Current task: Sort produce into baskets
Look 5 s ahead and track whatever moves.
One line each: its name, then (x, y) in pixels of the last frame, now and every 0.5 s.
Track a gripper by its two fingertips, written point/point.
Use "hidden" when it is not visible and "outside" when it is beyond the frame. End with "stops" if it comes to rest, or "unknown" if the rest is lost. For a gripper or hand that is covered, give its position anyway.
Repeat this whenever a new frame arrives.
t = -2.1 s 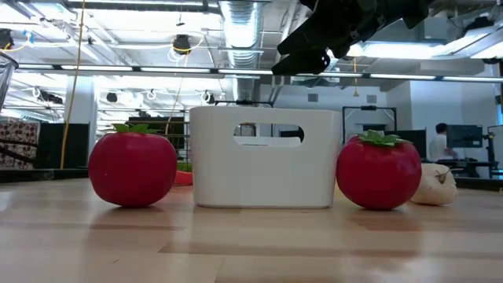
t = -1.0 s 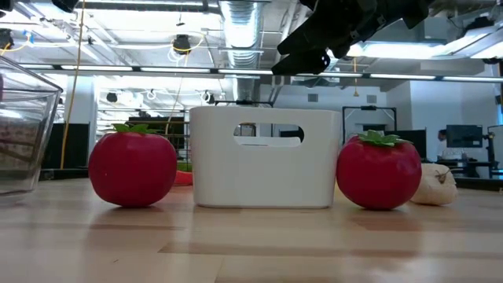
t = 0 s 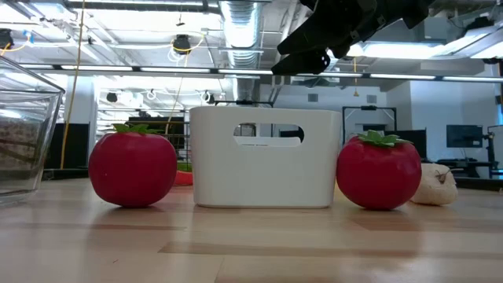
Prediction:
red tomato: (132, 167) (132, 167) (132, 167) (132, 167) (132, 167) (134, 166) (141, 139) (138, 8) hidden hidden hidden
robot's left gripper: outside (134, 2)/outside (160, 38)/(166, 3) (152, 116)/(150, 101) (149, 147)/(146, 138) (131, 169)/(123, 172) (137, 147)/(130, 142) (131, 23)/outside outside outside outside
robot's right gripper: (279, 52)/(274, 74) (279, 52)/(274, 74) (280, 53)/(274, 75) (324, 49)/(308, 70) (370, 44)/(337, 67) (405, 61)/(363, 84) (410, 66)/(369, 89) (410, 66)/(369, 89) (410, 66)/(369, 89) (417, 65)/(373, 90) (467, 73)/(398, 100)

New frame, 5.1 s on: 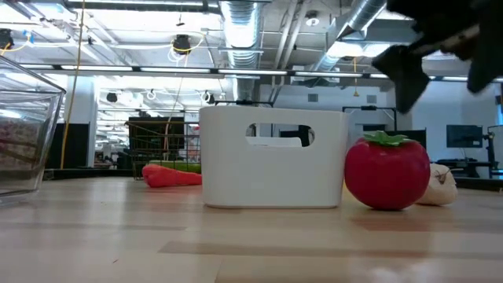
garlic bulb: (432, 185) (432, 185) (426, 165) (373, 99) (305, 76) hidden hidden hidden hidden hidden hidden
red-orange carrot: (175, 177) (175, 177) (175, 177) (175, 177) (175, 177) (175, 177) (175, 177) (175, 177) (180, 164) (198, 133) (251, 85)
robot's left gripper: outside (135, 23)/outside (192, 29)/(198, 0) (207, 55)/(220, 46) (195, 80)/(204, 80) (164, 126)/(166, 134) (161, 161)/(167, 171) (152, 178)/(157, 187) (161, 175)/(164, 180) (166, 139)/(168, 142) (262, 86)/(268, 82)
robot's right gripper: (474, 95)/(401, 115) (456, 189)/(395, 177) (449, 197)/(412, 189) (396, 105)/(375, 111) (290, 69)/(281, 77) (274, 97)/(268, 102) (273, 87)/(266, 96) (319, 47)/(306, 61) (361, 38)/(346, 50) (357, 63)/(349, 71) (351, 81)/(346, 87)

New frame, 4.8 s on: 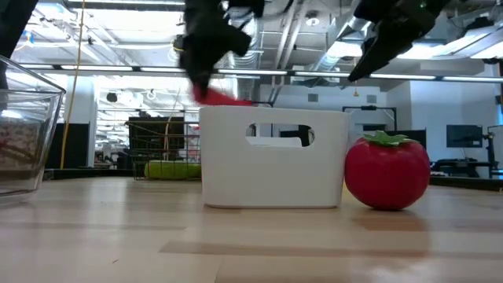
red-orange carrot: (221, 98) (296, 65) hidden hidden hidden hidden hidden hidden hidden hidden hidden
robot's left gripper: (200, 104)/(203, 101) (290, 77)/(297, 74) (278, 97)/(288, 96) (277, 110)/(288, 110) (269, 86)/(277, 86) (245, 69)/(251, 67) (216, 37)/(223, 35) (210, 47)/(217, 41) (213, 56)/(221, 50) stops
robot's right gripper: (356, 75)/(350, 81) (351, 92)/(345, 97) (348, 88)/(340, 93) (354, 81)/(342, 88) (363, 75)/(349, 86) (369, 70)/(353, 84) (373, 66)/(355, 83) (390, 51)/(371, 79) (411, 86)/(386, 110) (413, 142)/(395, 159) (422, 128)/(404, 152)

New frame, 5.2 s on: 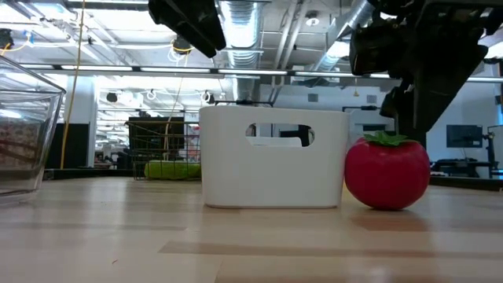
red tomato: (387, 171) (387, 171) (387, 171) (387, 171) (388, 171) (390, 167) (383, 126) (344, 12) hidden hidden (4, 23)
robot's left gripper: (215, 55)/(223, 48) (216, 54)/(224, 48) (216, 54)/(224, 48) (215, 54)/(224, 48) (215, 54)/(224, 48) (219, 52)/(228, 45) (219, 50)/(228, 44) (213, 11)/(221, 1) outside (206, 4)/outside (206, 4)/outside
robot's right gripper: (421, 130)/(405, 153) (429, 121)/(404, 156) (448, 105)/(412, 150) (449, 108)/(389, 138) (422, 119)/(360, 124) (421, 200)/(360, 179) (413, 162)/(363, 157) outside/(294, 16) outside outside/(12, 11) outside

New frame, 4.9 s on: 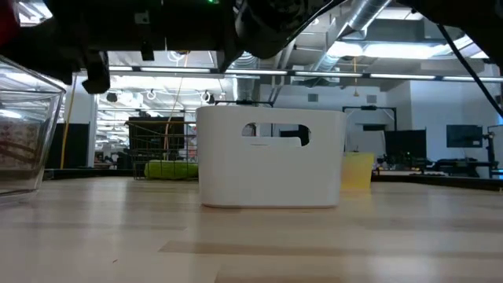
red tomato: (4, 22) (6, 25) (2, 42) (2, 81) hidden hidden hidden hidden hidden hidden hidden
robot's left gripper: (206, 3)/outside (206, 4)/outside (206, 3)/outside (206, 3)/outside (206, 4)/outside (197, 16)/(205, 7) (209, 29)/(223, 17) (224, 42)/(240, 26) (215, 65)/(239, 43) (207, 90)/(235, 65) (226, 112)/(254, 84)
robot's right gripper: outside outside outside outside outside/(147, 28) (307, 33)/(270, 65) (358, 58)/(335, 78) (397, 86)/(368, 100) (388, 98)/(362, 104) (383, 94)/(358, 102) (367, 97)/(349, 100)

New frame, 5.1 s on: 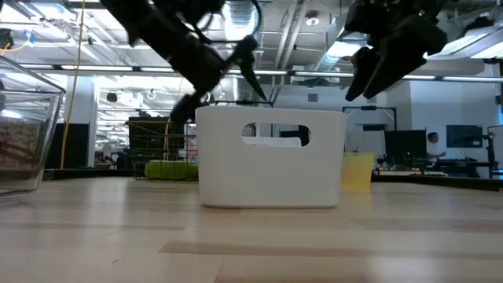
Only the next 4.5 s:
orange fruit: hidden hidden hidden hidden hidden hidden (325, 172) (325, 172) (325, 172) (345, 172)
robot's left gripper: (235, 124)/(264, 97) (260, 159)/(293, 137) (257, 149)/(290, 130) (255, 147)/(288, 129) (256, 145)/(289, 127) (267, 163)/(301, 144) (270, 164)/(303, 145) (274, 161)/(307, 141) (270, 159)/(302, 140) (268, 160)/(301, 143)
robot's right gripper: (365, 97)/(348, 100) (365, 98)/(348, 100) (366, 98)/(349, 101) (366, 98)/(349, 101) (366, 98)/(349, 101) (365, 98)/(348, 101) (363, 104)/(350, 104) (357, 139)/(343, 128) (338, 146)/(330, 137) (330, 172)/(322, 160)

